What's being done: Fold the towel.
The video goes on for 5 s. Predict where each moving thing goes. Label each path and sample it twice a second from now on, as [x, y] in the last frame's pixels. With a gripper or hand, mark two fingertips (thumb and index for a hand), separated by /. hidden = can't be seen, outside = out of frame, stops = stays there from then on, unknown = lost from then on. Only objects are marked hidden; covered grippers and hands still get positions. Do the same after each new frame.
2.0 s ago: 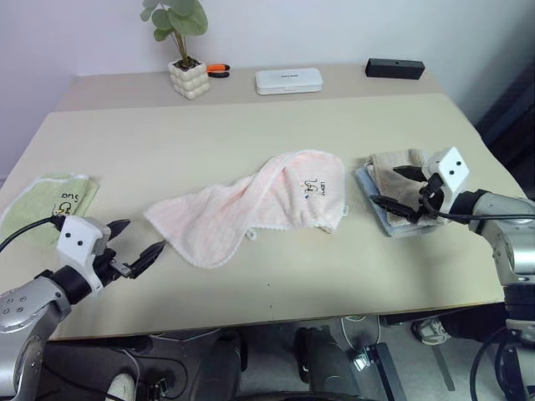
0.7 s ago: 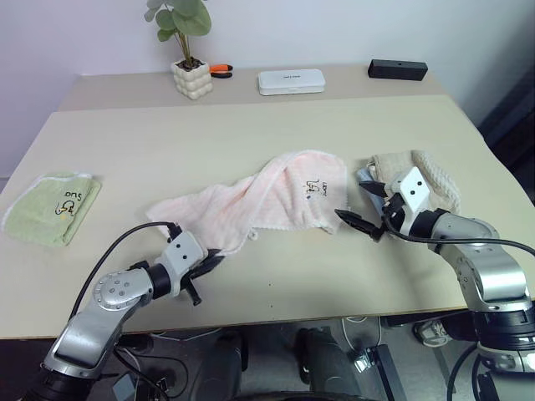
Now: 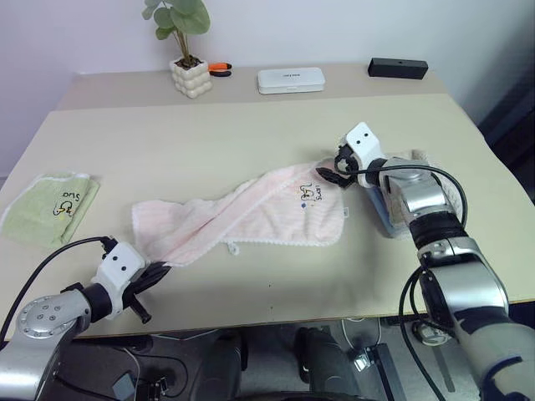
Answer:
pink towel: [242, 214] [239, 214] [251, 185] [209, 94] [219, 175] [222, 216] [221, 210] [213, 112] [222, 174] [221, 194] [222, 206]
left gripper: [168, 263]/[171, 267] [166, 263]/[170, 267] [145, 190]/[148, 194] [84, 85]/[87, 89] [104, 179]/[108, 181] [115, 209]/[120, 211] [123, 195]/[126, 198] [65, 63]/[69, 66] [100, 190]/[104, 192] [109, 193]/[112, 195] [123, 200]/[126, 202]
right gripper: [333, 158]/[315, 169] [324, 162]/[320, 165] [342, 119]/[341, 123] [352, 46]/[351, 50] [347, 153]/[346, 159] [342, 186]/[339, 193] [339, 174]/[334, 180] [359, 58]/[357, 64] [352, 168]/[349, 174] [343, 171]/[340, 177] [330, 171]/[327, 177]

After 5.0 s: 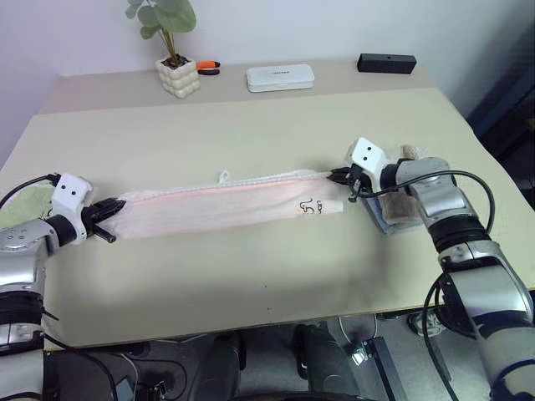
pink towel: [222, 206] [222, 204] [222, 204] [222, 203] [223, 203] [240, 204] [230, 206] stops
left gripper: [123, 200]/[126, 202] [107, 194]/[131, 206] [103, 187]/[136, 201] [172, 209]/[199, 231] [242, 230]/[262, 261] [256, 233]/[275, 264] [254, 230]/[274, 260] [246, 224]/[269, 251] [224, 224]/[250, 243] [178, 229]/[204, 233] [168, 220]/[169, 213]
right gripper: [330, 171]/[327, 177] [342, 158]/[328, 180] [363, 165]/[341, 188] [349, 177]/[335, 191] [336, 190]/[328, 193] [340, 177]/[337, 179] [273, 200]/[269, 203] [290, 174]/[282, 183] [275, 182]/[272, 187] [269, 171]/[262, 191] [250, 197]/[248, 242]
human hand: outside outside outside outside [499, 112]/[505, 117] [500, 111]/[506, 116] [501, 113]/[506, 119] [495, 112]/[501, 118] [498, 112]/[504, 117] [501, 115]/[506, 120] [508, 120]/[514, 126]

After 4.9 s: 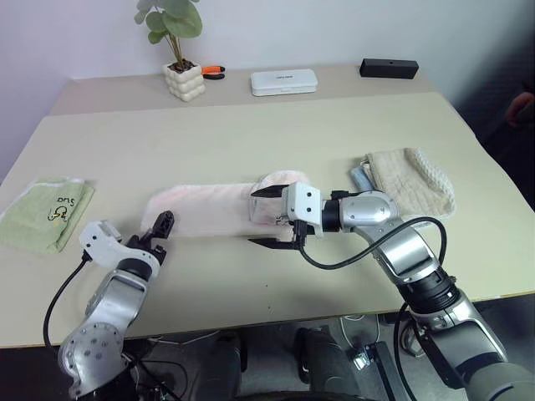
pink towel: [232, 206] [234, 206] [163, 190] [184, 198] [204, 206] [209, 209] [209, 210] [209, 210] [220, 208] [180, 208] [107, 211]
left gripper: [169, 219]/[170, 211] [164, 222]/[167, 221] [82, 156]/[86, 155] [123, 169]/[132, 172] [165, 182]/[179, 189] [184, 205]/[195, 208] [175, 201]/[184, 203] [164, 211]/[178, 200] [193, 220]/[198, 215] outside outside
right gripper: [250, 195]/[247, 240] [252, 205]/[248, 251] [262, 209]/[257, 253] [261, 201]/[258, 228] [261, 194]/[259, 204] [237, 208]/[234, 212] [246, 189]/[236, 205] [255, 188]/[238, 220] [259, 197]/[245, 238] [261, 204]/[248, 245] [263, 206]/[251, 247]
human hand: [507, 119]/[512, 125] [515, 124]/[522, 130] [517, 125]/[522, 132] [510, 123]/[516, 129] [503, 120]/[509, 126] [501, 119]/[507, 125] [498, 118]/[504, 124] [498, 118]/[504, 123] [502, 120]/[508, 125] [506, 122]/[512, 128] [511, 124]/[517, 130]

